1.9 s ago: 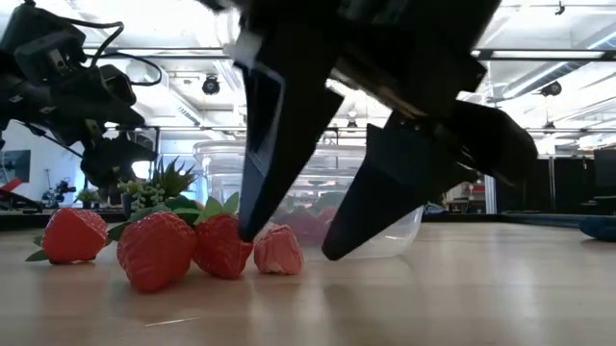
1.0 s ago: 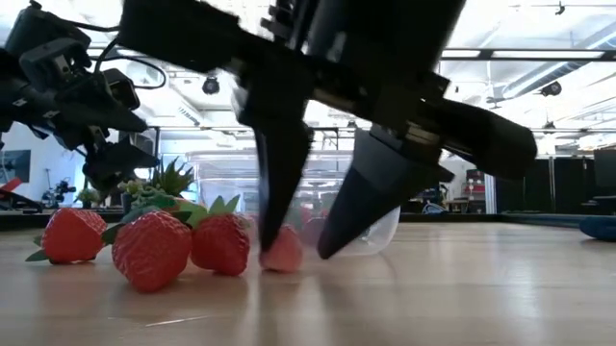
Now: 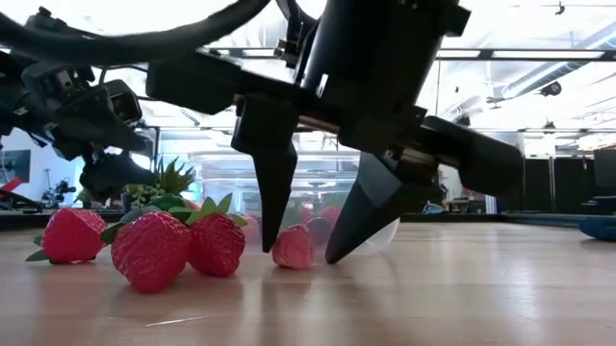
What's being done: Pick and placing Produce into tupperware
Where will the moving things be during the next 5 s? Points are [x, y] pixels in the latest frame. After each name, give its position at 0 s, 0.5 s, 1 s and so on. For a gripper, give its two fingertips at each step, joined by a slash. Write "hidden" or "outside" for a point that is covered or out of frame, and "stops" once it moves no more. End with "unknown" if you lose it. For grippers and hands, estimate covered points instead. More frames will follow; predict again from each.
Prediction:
pink raspberry: [293, 247] [288, 248] [284, 249] [286, 247] [292, 242] [308, 189] [326, 121] hidden hidden hidden hidden
robot's left gripper: [154, 176]/[145, 147] [154, 177]/[145, 148] [158, 175]/[149, 146] [154, 173]/[145, 141] [154, 173]/[144, 141] [157, 157]/[145, 122] [162, 148]/[149, 112] [143, 143]/[121, 101] [7, 52]/outside outside outside
robot's right gripper: [269, 249]/[325, 258] [281, 250]/[316, 256] [256, 255]/[299, 263] [259, 268]/[319, 279] [275, 275]/[318, 282] [299, 121]/[334, 132] [313, 144]/[337, 145] [220, 80]/[285, 106] outside/[407, 57] outside/[450, 45] outside/[449, 50]

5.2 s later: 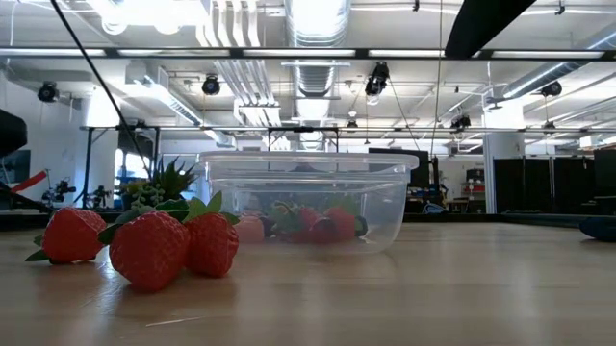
robot's right gripper: outside/[453, 59] [364, 15]/[458, 72] [376, 31]/[471, 84] [381, 44]/[473, 93] [389, 65]/[479, 108] [391, 74]/[483, 116] [388, 68]/[483, 111] [405, 56]/[504, 106] [406, 63]/[503, 110] stops

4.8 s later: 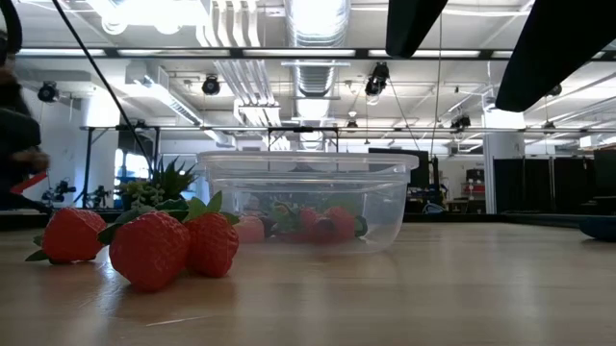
clear plastic container: [307, 201] [307, 201] [307, 201] [307, 201] [307, 201] [196, 200] [151, 199] [214, 200] [278, 200] [293, 200] [293, 200]
red strawberry: [209, 241] [209, 241] [209, 241] [209, 241] [209, 241] [209, 241] [209, 240] [224, 243] [235, 244] stops
pale orange peach: hidden hidden hidden [231, 36] [275, 190] [158, 206] [119, 212] [190, 213] [267, 213] [288, 212] [288, 212]
robot's left gripper: outside outside outside [265, 63]/[242, 46] [306, 148]/[288, 140] [202, 132]/[166, 131] [114, 164]/[69, 167] [117, 188]/[78, 174] [213, 167]/[180, 156] [168, 184]/[113, 188] [182, 231]/[133, 244]
robot's right gripper: [405, 63]/[503, 110] [410, 74]/[506, 117] [413, 79]/[508, 121] [411, 78]/[509, 121] [423, 79]/[523, 122] [444, 91]/[545, 132] [445, 90]/[553, 134] [450, 91]/[558, 135] [476, 93]/[589, 137] [543, 100]/outside [552, 122]/outside

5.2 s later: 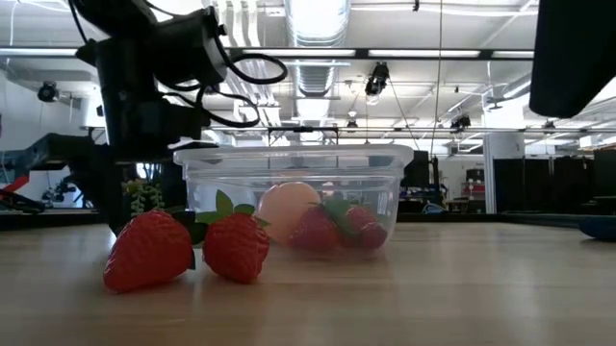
small purple fruit: hidden hidden hidden hidden [256, 187] [245, 199] [235, 211] stops
robot's left gripper: [182, 233]/[137, 245] [192, 231]/[169, 239] [188, 233]/[173, 237] [231, 95]/[221, 91] [277, 144]/[255, 145] [22, 89]/outside outside outside outside outside outside
robot's right gripper: [554, 122]/outside [554, 127]/outside [554, 127]/outside [556, 128]/outside [555, 129]/outside [574, 147]/outside [579, 159]/outside [577, 159]/outside [577, 161]/outside [503, 164]/[576, 158] [484, 128]/[526, 121]

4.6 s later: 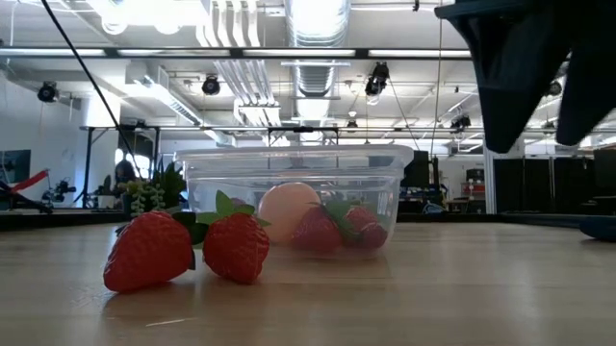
pale orange peach: [289, 212] [289, 212] [289, 212] [289, 212] [289, 212] [289, 212] [289, 212] [291, 212] [304, 212] [314, 211] [314, 211]
orange toy carrot with green top: hidden hidden hidden hidden hidden hidden [200, 36] [267, 139] [262, 173] [257, 200] [257, 200]
robot's left gripper: outside outside outside outside outside outside [235, 53]/[258, 23] [265, 165]/[295, 140] outside outside outside
robot's right gripper: [502, 156]/[569, 148] [493, 129]/[532, 120] [504, 130]/[535, 120] [498, 130]/[531, 122] [491, 130]/[527, 124] [508, 128]/[542, 123] outside outside outside outside outside

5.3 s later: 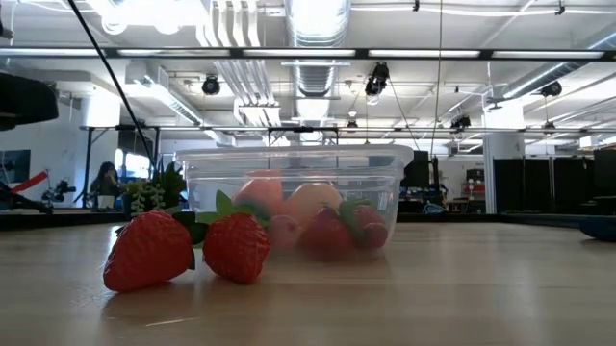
red strawberry: [151, 251] [151, 251] [151, 251] [151, 251] [151, 251] [151, 251] [151, 251] [137, 248] [128, 245] [133, 245] [134, 246]
robot's left gripper: outside outside outside [91, 16]/outside [274, 107]/[277, 101] [253, 150]/[256, 137] [109, 65]/outside [61, 253]/[145, 233] [118, 252]/[196, 236] [128, 253]/[185, 241] [115, 258]/[171, 249]

